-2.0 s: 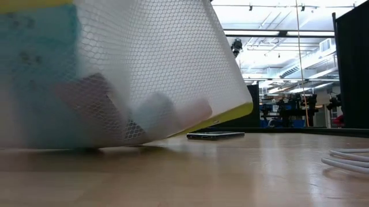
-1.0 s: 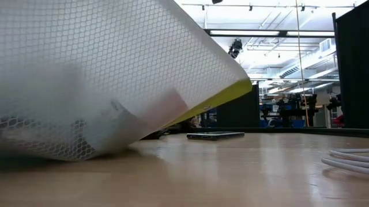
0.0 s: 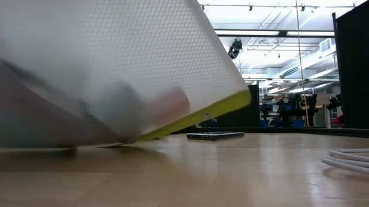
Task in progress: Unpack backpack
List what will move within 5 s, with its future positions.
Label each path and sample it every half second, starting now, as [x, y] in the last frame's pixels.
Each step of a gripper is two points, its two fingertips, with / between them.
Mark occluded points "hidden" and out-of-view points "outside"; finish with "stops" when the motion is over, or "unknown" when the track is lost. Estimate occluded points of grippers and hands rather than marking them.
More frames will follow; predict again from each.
white mesh pouch with yellow trim: [98, 66] [100, 64] [102, 62] [102, 61] [98, 63] [98, 63] [98, 64] [98, 65] [99, 71] [101, 77] [101, 75]

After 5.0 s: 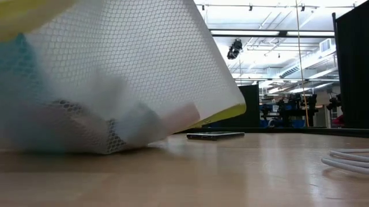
white mesh pouch with yellow trim: [101, 75] [101, 89] [101, 89] [101, 92] [101, 92] [101, 89] [104, 75] [106, 64] [97, 43] [105, 45] [112, 51]
right gripper: outside outside outside [101, 14]/[110, 17] [94, 14]/[103, 17] [92, 16]/[101, 18] outside outside outside outside outside

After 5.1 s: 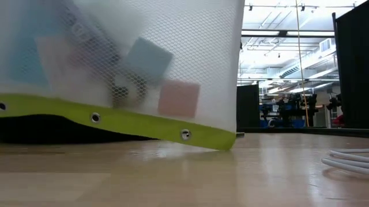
white mesh pouch with yellow trim: [112, 52] [108, 55] [104, 58] [129, 56] [146, 57] [154, 64] [158, 73] [194, 38] [213, 27] [220, 32] [225, 43]
left gripper: outside outside outside outside outside outside outside outside outside [41, 80]/[57, 72] [41, 106]/[58, 94]

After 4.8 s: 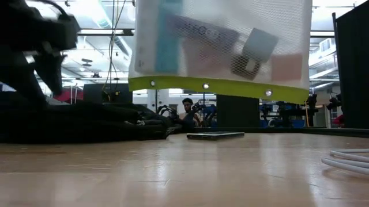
white mesh pouch with yellow trim: [222, 37] [229, 51] [235, 61] [237, 65] [236, 65] [235, 66] [238, 66] [238, 44] [229, 12] hidden hidden
black backpack: [72, 119] [72, 119] [71, 120] [70, 121] [70, 121] [70, 122] [75, 121] [93, 103] [109, 93] [118, 92] [128, 90]
left gripper: [42, 108]/[59, 95] [38, 102]/[58, 92] [29, 104]/[53, 97] [16, 112]/[41, 106] [12, 107]/[26, 103] [13, 105]/[18, 103] [23, 111]/[28, 110] [55, 52]/[62, 51] [88, 9]/[94, 7] [101, 7]/[108, 6] [110, 8]/[117, 7]

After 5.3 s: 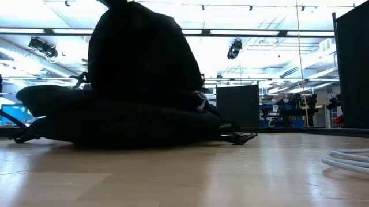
white mesh pouch with yellow trim: hidden hidden [116, 31] [124, 55] [126, 70] [144, 72] [178, 67] [183, 79] [182, 92] stops
black backpack: [134, 89] [136, 89] [138, 89] [141, 87] [140, 87] [157, 84] [168, 81] [159, 81] [147, 82] stops
right gripper: outside outside outside [152, 6]/[156, 8] [139, 22]/[143, 26] [152, 31]/[157, 34] [172, 37]/[177, 39] [170, 45]/[177, 46] [175, 49]/[183, 51] [213, 46]/[218, 50] [179, 81]/[186, 86]

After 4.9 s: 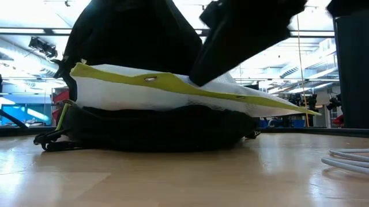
white mesh pouch with yellow trim: [182, 92] [183, 93] [186, 95] [199, 97] [191, 97] [153, 101] [116, 103] [107, 103] [116, 103] [148, 102] [173, 102]
black backpack: [145, 83] [149, 81] [147, 81] [163, 85] [160, 85] [148, 83] [120, 83] [106, 83] [112, 83] [132, 83] [154, 82]
right gripper: [191, 80]/[199, 86] [136, 85]/[140, 88] [141, 70]/[146, 74] [241, 67]/[247, 71] [290, 51]/[295, 53] [221, 100]/[229, 102] [176, 95]/[183, 97] [153, 62]/[159, 64] [124, 74]/[131, 76] [98, 110]/[106, 113] [108, 118]/[116, 121]

